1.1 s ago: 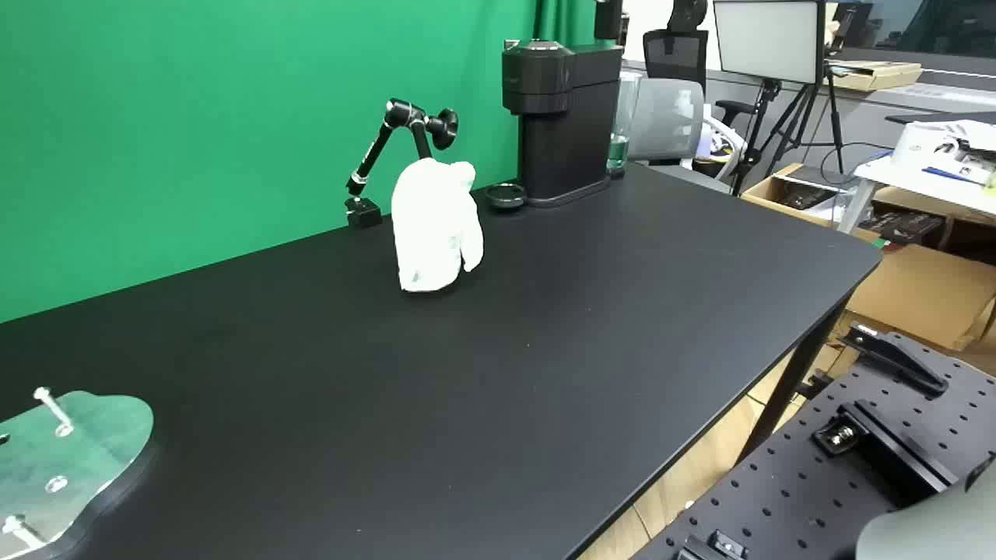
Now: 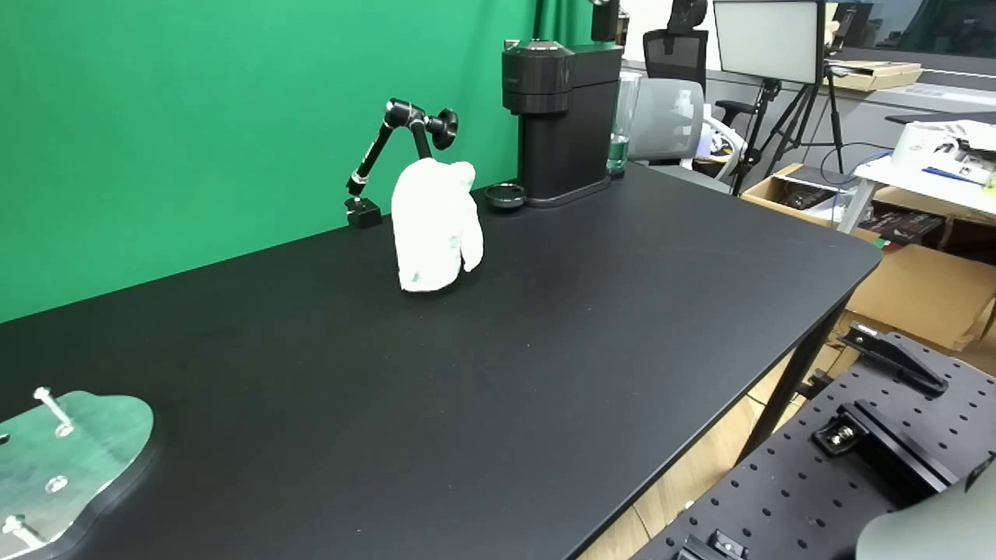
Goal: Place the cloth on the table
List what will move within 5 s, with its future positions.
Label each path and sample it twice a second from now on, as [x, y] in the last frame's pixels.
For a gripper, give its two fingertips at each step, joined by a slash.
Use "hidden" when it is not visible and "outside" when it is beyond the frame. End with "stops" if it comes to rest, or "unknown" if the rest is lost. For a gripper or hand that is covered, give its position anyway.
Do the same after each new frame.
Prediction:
white patterned cloth: [434, 224] [434, 224] [434, 224] [434, 224] [434, 224] [434, 224] [435, 224] [446, 219] [490, 215] [567, 224] [610, 233]
gripper: [674, 30]/[606, 39] [589, 62]/[527, 76] [526, 116]/[470, 133] [489, 153]/[436, 172] [475, 173]/[423, 195] [471, 185]/[430, 203] [460, 195]/[446, 200] [461, 173]/[460, 173] [510, 137]/[509, 137] [579, 142]/[578, 142] [609, 160]/[608, 160]

